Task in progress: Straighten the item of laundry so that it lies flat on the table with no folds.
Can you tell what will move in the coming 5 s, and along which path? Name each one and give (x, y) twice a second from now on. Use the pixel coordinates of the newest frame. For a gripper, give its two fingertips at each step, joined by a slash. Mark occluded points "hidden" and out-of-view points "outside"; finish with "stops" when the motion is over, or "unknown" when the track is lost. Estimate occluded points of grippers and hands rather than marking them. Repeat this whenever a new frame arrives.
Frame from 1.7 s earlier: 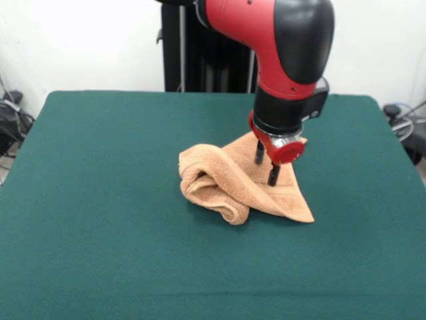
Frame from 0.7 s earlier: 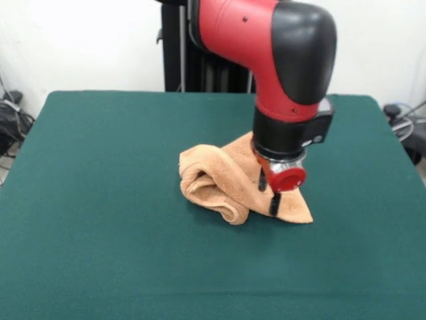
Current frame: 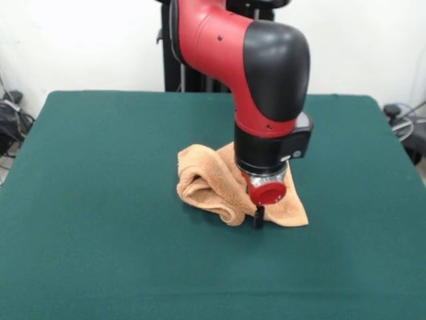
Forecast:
peach towel: (241, 180) (240, 181) (241, 179) (240, 173) (237, 168) (236, 167) (250, 161) (271, 167) (267, 171) (255, 171) (245, 177)
gripper: (254, 222)/(246, 204) (249, 213)/(248, 211) (250, 212)/(249, 211) (256, 189)/(256, 189) (268, 154)/(267, 154) (258, 154)/(257, 154) (292, 130)/(292, 129) (317, 90)/(316, 89) (303, 82)/(302, 82) (288, 84)/(288, 84) (275, 102)/(275, 102)

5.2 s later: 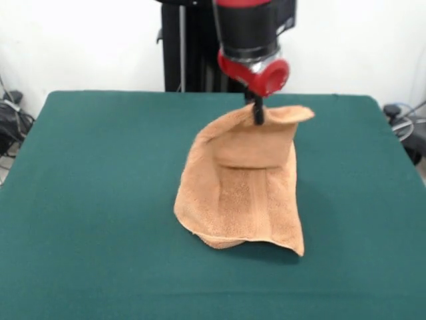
peach towel: (242, 180) (236, 184) (236, 184) (238, 174) (234, 170) (229, 180) (225, 183) (221, 182) (219, 183) (219, 184) (216, 181)
gripper: (254, 122)/(254, 122) (237, 135)/(237, 135) (242, 138)/(241, 138) (238, 97)/(237, 97) (239, 81)/(238, 81) (233, 114)/(232, 114) (217, 122)/(217, 121) (202, 122)/(201, 122) (201, 124)/(200, 124) (200, 129)/(200, 129) (190, 120)/(190, 119)

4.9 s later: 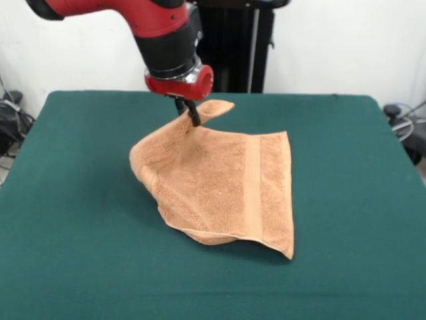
peach towel: (217, 183) (213, 174) (192, 165) (178, 164) (178, 166) (181, 176) (182, 180) (181, 180) (180, 180) (175, 179) (175, 179)
gripper: (193, 124)/(193, 123) (177, 100)/(176, 100) (164, 81)/(163, 81) (158, 77)/(157, 77) (163, 80)/(162, 80) (177, 98)/(176, 98) (186, 110)/(185, 110) (187, 109)/(186, 109) (183, 112)/(182, 112) (162, 112)/(162, 112) (170, 109)/(169, 109)

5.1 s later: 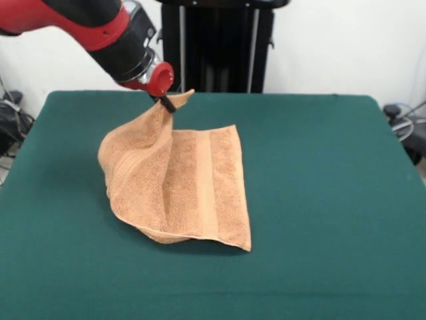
peach towel: (175, 179) (165, 181) (160, 187) (170, 192) (166, 192) (159, 194) (154, 193) (155, 193) (156, 193) (156, 191) (153, 187)
gripper: (170, 111)/(169, 110) (130, 125)/(129, 125) (136, 133)/(136, 133) (177, 146)/(176, 146) (160, 143)/(159, 143) (119, 126)/(118, 125) (121, 137)/(120, 137) (150, 154)/(133, 150) (162, 155)/(144, 152) (154, 140)/(134, 137) (142, 115)/(115, 110)

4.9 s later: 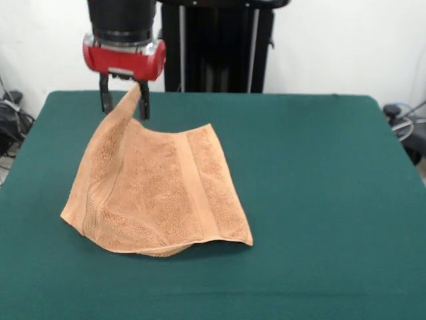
gripper: (143, 118)/(116, 114) (139, 114)/(111, 110) (140, 123)/(112, 119) (148, 116)/(120, 111) (181, 110)/(152, 104) (165, 144)/(136, 139) (171, 155)/(144, 150) (170, 165)/(145, 160) (182, 172)/(158, 168) (219, 158)/(194, 155) (274, 147)/(249, 145)

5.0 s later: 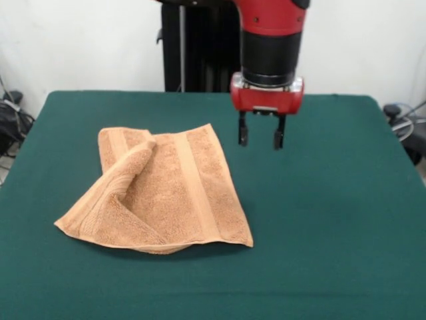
gripper: (277, 148)/(251, 146) (270, 162)/(246, 160) (257, 163)/(234, 161) (254, 162)/(231, 160) (245, 161)/(222, 158) (233, 166)/(210, 163) (229, 176)/(207, 172) (228, 181)/(206, 177) (228, 182)/(206, 178) (217, 182)/(212, 181) (214, 182)/(214, 182)

